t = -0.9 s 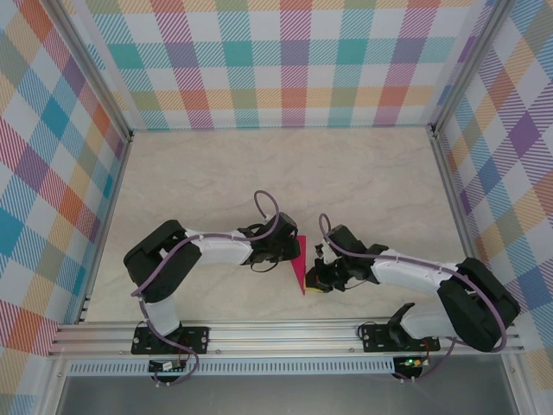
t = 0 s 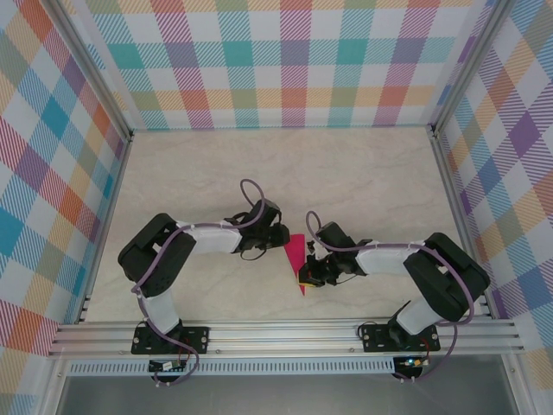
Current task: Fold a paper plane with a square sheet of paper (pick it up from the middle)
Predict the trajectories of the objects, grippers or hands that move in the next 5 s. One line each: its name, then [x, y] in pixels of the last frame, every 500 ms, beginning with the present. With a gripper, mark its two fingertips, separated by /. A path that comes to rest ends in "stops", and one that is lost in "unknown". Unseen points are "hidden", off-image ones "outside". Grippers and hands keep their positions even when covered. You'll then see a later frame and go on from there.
robot's left gripper: [280, 238]/[286, 237] [266, 225]/[273, 223] [274, 236]/[287, 234] [273, 250]/[294, 246] [275, 252]/[289, 250] [268, 258]/[277, 256] [269, 257]/[274, 256] [269, 260]/[273, 259] [268, 260]/[273, 259] [267, 258]/[272, 256] [262, 253]/[268, 251]
robot's right gripper: [299, 284]/[299, 284] [297, 284]/[298, 284] [307, 256]/[315, 260] [302, 259]/[310, 263] [296, 263]/[304, 267] [289, 263]/[297, 267] [289, 261]/[301, 264] [285, 271]/[298, 272] [291, 274]/[300, 273] stops

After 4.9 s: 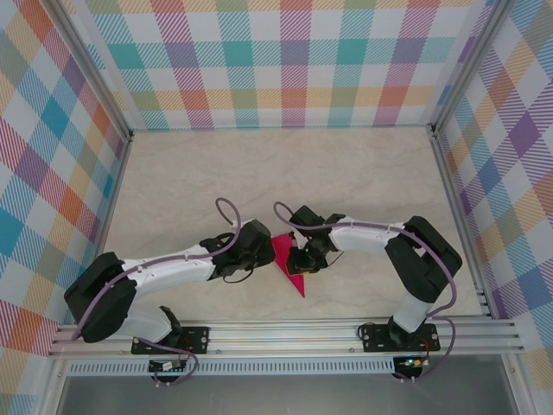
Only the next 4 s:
red paper plane: [289, 259] [289, 259] [289, 227] [288, 214] stops
robot's left gripper: [264, 253]/[270, 251] [253, 254]/[260, 251] [234, 255]/[242, 252] [221, 254]/[229, 250] [203, 250]/[219, 244] [148, 232]/[179, 217] [155, 218]/[186, 209] [170, 211]/[199, 206] [168, 211]/[197, 205]
robot's right gripper: [291, 273]/[298, 273] [292, 273]/[298, 273] [291, 245]/[292, 245] [291, 221]/[293, 221] [290, 205]/[306, 204] [378, 204]/[410, 211] [370, 203]/[400, 206] stops

